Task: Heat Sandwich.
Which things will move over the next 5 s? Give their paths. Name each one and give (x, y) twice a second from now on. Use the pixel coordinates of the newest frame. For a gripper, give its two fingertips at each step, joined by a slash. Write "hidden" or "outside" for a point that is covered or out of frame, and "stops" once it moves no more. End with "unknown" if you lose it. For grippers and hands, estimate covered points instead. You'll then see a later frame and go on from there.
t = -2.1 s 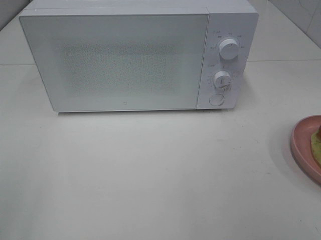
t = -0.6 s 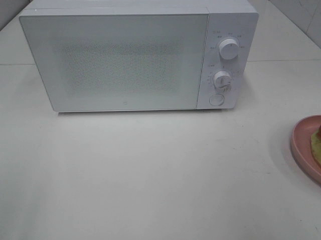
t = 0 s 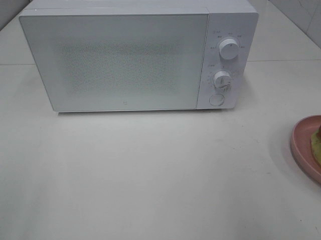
black robot gripper: outside (311, 76)/(312, 84) (288, 81)/(291, 89) (268, 92)/(272, 101) (247, 105)/(251, 113) (234, 114)/(238, 119) (232, 114)/(237, 113) (240, 105)/(244, 106) (249, 103)/(252, 108) (248, 114)/(251, 118) (245, 129)/(247, 133)

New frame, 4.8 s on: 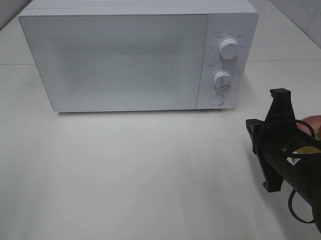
white microwave door: (119, 62) (119, 62) (119, 62) (119, 62) (119, 62) (119, 62) (119, 62) (118, 67) (104, 91) (76, 107) (72, 109)
black robot gripper: (247, 122)/(250, 127) (241, 139)/(243, 143) (233, 126)/(235, 130) (225, 113)/(227, 117) (218, 100)/(219, 104) (215, 98)/(216, 102) stops

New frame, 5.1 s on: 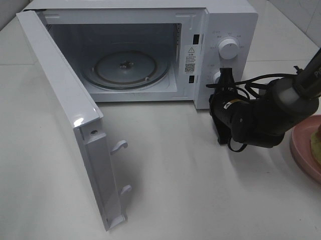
black robot gripper: (215, 97)/(216, 101) (214, 98)/(215, 103) (213, 113)/(216, 116) (215, 131)/(232, 138) (232, 140)/(259, 142) (253, 146)/(287, 142) (274, 152)/(316, 142) (277, 154)/(318, 144) (280, 156)/(319, 146) (275, 163)/(314, 155) (279, 164)/(311, 157)

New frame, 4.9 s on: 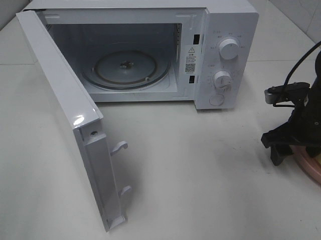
pink plate: (316, 149) (317, 150) (319, 150) hidden hidden hidden (318, 146) (307, 150) (292, 152) (277, 156) (257, 152)
sandwich: (319, 146) (320, 147) (320, 147) hidden hidden hidden hidden (311, 142) (296, 144) (278, 145) (254, 138)
black robot gripper: (276, 164)/(312, 157) (291, 164)/(303, 159) (296, 166)/(303, 160) (309, 162)/(315, 158) (313, 162)/(319, 157) (313, 164)/(319, 160) (297, 168)/(304, 163) (281, 177)/(287, 171) (268, 182)/(273, 175) (256, 188)/(260, 180) (242, 186)/(246, 178)

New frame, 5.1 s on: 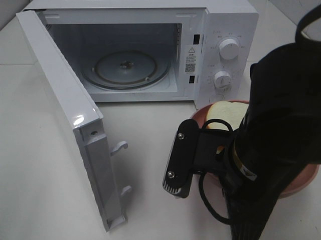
pink plate: (252, 151) (227, 143) (212, 132) (209, 114) (195, 114) (177, 108) (154, 98) (134, 84) (122, 78) (117, 75) (119, 68)
sandwich: (248, 136) (224, 130) (210, 119) (208, 104) (192, 103) (174, 98) (152, 88) (132, 75) (120, 70) (116, 67) (117, 61)
black robot gripper: (240, 185)/(243, 177) (229, 182)/(230, 175) (221, 174)/(223, 166) (228, 153)/(229, 145) (226, 146)/(224, 138) (214, 138)/(213, 130) (191, 123)/(190, 116) (168, 107)/(167, 100) (154, 102)/(153, 95) (142, 98)/(142, 90) (135, 91)/(135, 84)

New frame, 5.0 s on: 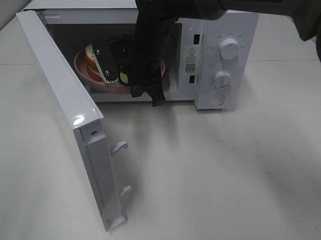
black robot gripper: (135, 91)/(135, 84) (133, 94)/(133, 86) (133, 91)/(133, 83) (133, 89)/(133, 81) (132, 91)/(132, 80) (132, 97)/(132, 71) (137, 96)/(137, 67) (144, 98)/(144, 68) (156, 110)/(156, 76) (178, 123)/(178, 84) (203, 140)/(213, 94)

